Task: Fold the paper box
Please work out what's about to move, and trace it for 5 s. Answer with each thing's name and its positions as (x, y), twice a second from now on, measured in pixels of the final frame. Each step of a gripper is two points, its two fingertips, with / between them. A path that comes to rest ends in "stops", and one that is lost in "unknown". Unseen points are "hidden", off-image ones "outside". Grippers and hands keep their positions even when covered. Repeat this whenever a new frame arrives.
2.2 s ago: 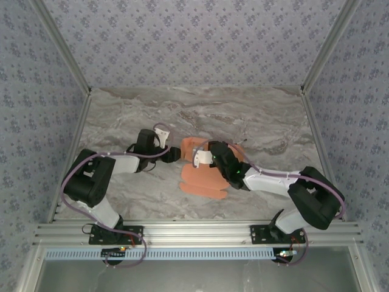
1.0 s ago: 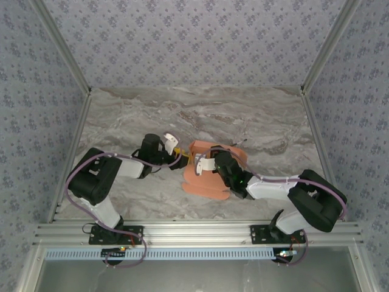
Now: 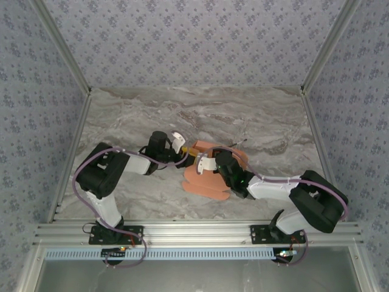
robot's left gripper: (192, 151)/(197, 157) (195, 149)/(200, 155) (196, 145)/(201, 150) (196, 145)/(202, 149) (197, 145)/(200, 147) (199, 145)/(200, 145) (197, 143)/(200, 144) (191, 146)/(198, 149) (189, 148)/(197, 151) (192, 147)/(197, 149) (193, 146)/(197, 146)

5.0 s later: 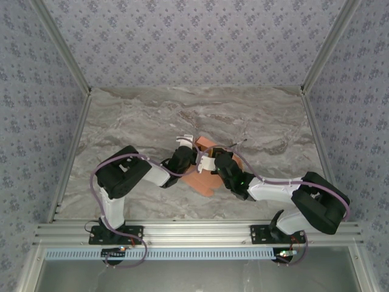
robot's left gripper: (194, 146)/(197, 146) (190, 147)/(199, 149) (189, 146)/(200, 152) (192, 143)/(201, 147) (196, 144)/(202, 147) (198, 145)/(201, 147) (197, 145)/(198, 146) (190, 144)/(192, 145) (187, 143)/(188, 143) stops
robot's right gripper: (214, 150)/(214, 149) (216, 150)/(216, 149) (217, 150)/(217, 150) (217, 150)/(217, 150) (217, 150)/(217, 150) (217, 150)/(217, 150) (218, 152)/(220, 147) (222, 152)/(231, 143) (214, 144)/(228, 139) (213, 147)/(227, 147) (210, 146)/(221, 148)

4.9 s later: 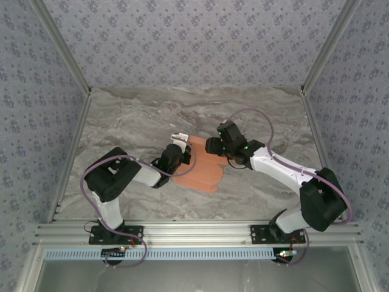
robot's right gripper: (209, 145)/(222, 147) (210, 146)/(221, 150) (211, 144)/(219, 147) (215, 145)/(226, 149) (216, 162)/(229, 163) (213, 165)/(227, 167) (213, 162)/(226, 164) (208, 158)/(220, 158) (204, 160)/(214, 159) (207, 161)/(219, 158) (224, 151)/(237, 148)

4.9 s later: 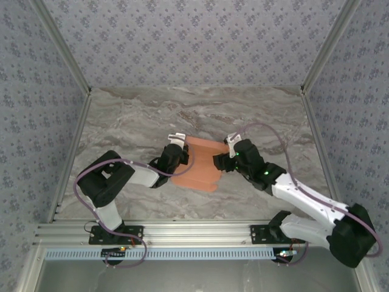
robot's right gripper: (216, 156)/(229, 151) (248, 146)/(259, 147) (229, 155)/(238, 155) (222, 156)/(229, 154) (217, 156)/(224, 153) (213, 156)/(221, 152) (213, 152)/(221, 148) (215, 146)/(220, 144) (219, 145)/(221, 144) (219, 145)/(222, 145) (213, 152)/(224, 151)

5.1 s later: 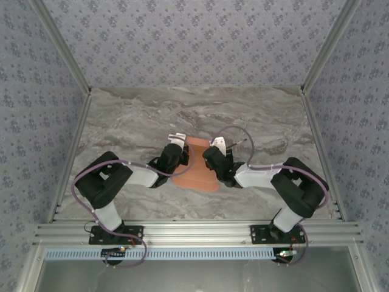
orange paper box: (199, 163) (193, 165) (186, 168) (180, 171) (183, 172) (188, 171) (188, 170) (189, 170) (190, 169) (191, 169) (197, 165)
robot's left gripper: (183, 145)/(185, 145) (181, 144)/(183, 144) (175, 141)/(176, 141) (169, 157)/(170, 158) (174, 158)/(176, 160) (185, 152)/(190, 158) (187, 131)/(195, 139) (139, 141)/(151, 141) (146, 170)/(157, 168) (162, 170)/(172, 167) (182, 153)/(191, 150)
robot's right gripper: (210, 154)/(224, 151) (214, 144)/(231, 140) (225, 141)/(242, 138) (224, 149)/(240, 145) (226, 149)/(242, 146) (230, 153)/(246, 151) (223, 163)/(239, 160) (213, 162)/(229, 158) (212, 159)/(228, 154) (217, 159)/(233, 154) (226, 170)/(241, 167)

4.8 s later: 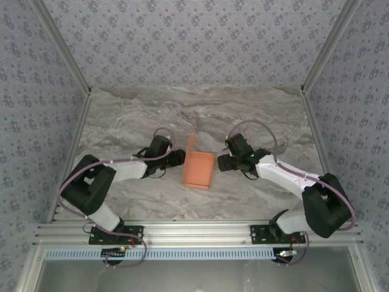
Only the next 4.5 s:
orange paper box: (198, 166) (196, 163) (196, 163) (192, 155) (189, 147) stops
robot's left gripper: (174, 159)/(184, 157) (182, 145)/(192, 143) (161, 138)/(171, 135) (148, 140)/(159, 137) (137, 145)/(148, 141) (136, 148)/(149, 143) (140, 149)/(153, 146) (144, 151)/(157, 149) stops
robot's right gripper: (222, 162)/(238, 159) (223, 179)/(239, 175) (210, 192)/(222, 187) (196, 186)/(205, 183) (190, 173)/(199, 170) (193, 169)/(206, 164) (231, 139)/(247, 141) (227, 130)/(240, 132) (227, 138)/(240, 139) (229, 145)/(242, 146)

